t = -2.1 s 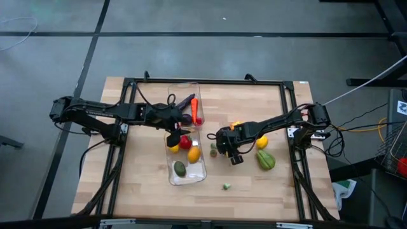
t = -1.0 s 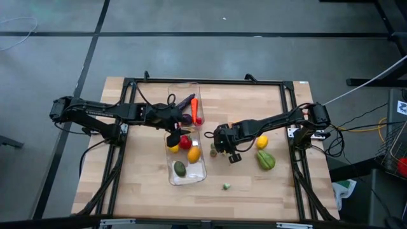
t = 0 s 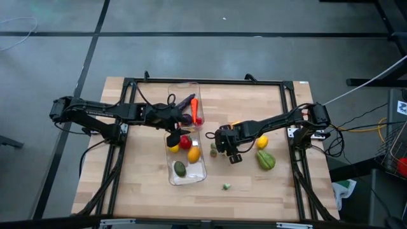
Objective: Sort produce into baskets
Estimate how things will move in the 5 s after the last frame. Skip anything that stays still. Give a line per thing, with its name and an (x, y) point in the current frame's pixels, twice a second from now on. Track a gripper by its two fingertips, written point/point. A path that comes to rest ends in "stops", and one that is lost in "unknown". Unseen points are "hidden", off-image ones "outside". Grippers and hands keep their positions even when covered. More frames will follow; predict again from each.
small pale-stemmed floret: (225, 152) hidden hidden hidden (198, 122) (196, 124) stops
robot's right gripper: (225, 152)/(223, 145) (225, 153)/(224, 149) (223, 150)/(222, 148) (211, 132)/(210, 130) (199, 119)/(198, 117) (199, 120)/(198, 118) (198, 120)/(197, 113) (204, 118)/(203, 110) (221, 139)/(221, 131) (217, 147)/(218, 139) (215, 149)/(216, 142)

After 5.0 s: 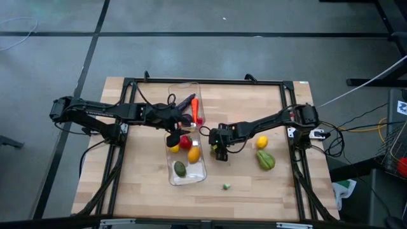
small green broccoli floret: (214, 146) (214, 146) (214, 146) hidden hidden hidden (196, 122) stops
robot's right gripper: (215, 149)/(216, 142) (214, 148)/(215, 144) (216, 146)/(216, 144) (211, 135)/(211, 133) (201, 120)/(201, 118) (199, 119)/(199, 117) (199, 121)/(200, 113) (208, 123)/(208, 113) (224, 154)/(222, 144) (237, 178)/(232, 169) (228, 189)/(224, 179)

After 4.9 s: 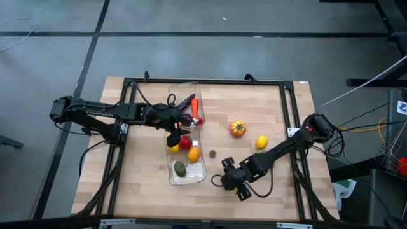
robot's right gripper: (230, 188)/(225, 178) (229, 192)/(224, 182) (228, 191)/(223, 182) (228, 191)/(224, 184) (227, 190)/(224, 185) (224, 184)/(221, 178) (202, 145)/(200, 139) (200, 116)/(199, 110) (196, 110)/(195, 104) (196, 111)/(196, 102) (219, 116)/(220, 106)

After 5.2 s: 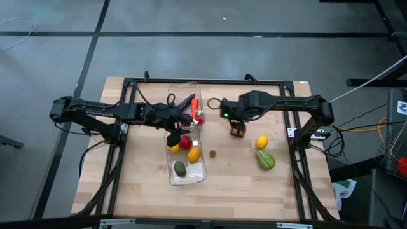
green ridged chayote: (266, 160) (266, 160) (266, 160) (266, 160) (266, 160) (266, 160) (266, 160) (266, 160) (266, 161) (261, 162) (242, 152)
robot's right gripper: (235, 124)/(238, 114) (246, 139)/(252, 130) (255, 154)/(261, 146) (257, 161)/(268, 150) (258, 163)/(268, 152) (257, 161)/(267, 149) (256, 161)/(265, 149) (256, 161)/(265, 149) (257, 162)/(265, 151) (256, 162)/(261, 155) (232, 156)/(235, 148)

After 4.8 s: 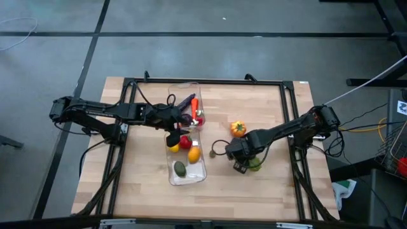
green ridged chayote: (252, 162) (227, 138) (202, 114) (195, 106) (194, 106) (193, 107) stops
robot's right gripper: (243, 162)/(247, 155) (211, 144)/(213, 134) (194, 114)/(197, 104) (188, 107)/(191, 99) (188, 109)/(191, 101) (189, 106)/(193, 97) (185, 108)/(191, 96) (186, 107)/(190, 94) (203, 105)/(205, 90) (223, 105)/(225, 90) (227, 136)/(228, 121)

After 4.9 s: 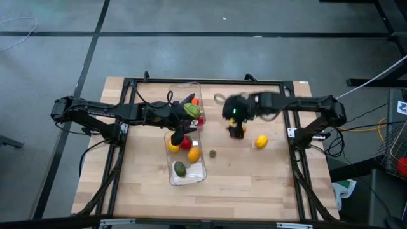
robot's left gripper: (195, 120)/(196, 129) (195, 120)/(196, 129) (195, 119)/(196, 129) (195, 119)/(196, 129) (195, 119)/(196, 129) (195, 119)/(196, 129) (195, 119)/(196, 129) (195, 119)/(196, 129) (194, 119)/(195, 129) (186, 112)/(187, 123) (159, 110)/(159, 120)
robot's right gripper: (227, 127)/(229, 113) (219, 156)/(218, 141) (216, 159)/(214, 146) (214, 158)/(213, 148) (214, 156)/(213, 150) (214, 155)/(214, 150) (217, 151)/(216, 145) (202, 150)/(201, 143) (195, 151)/(194, 145) (194, 145)/(193, 139) (193, 144)/(193, 138)

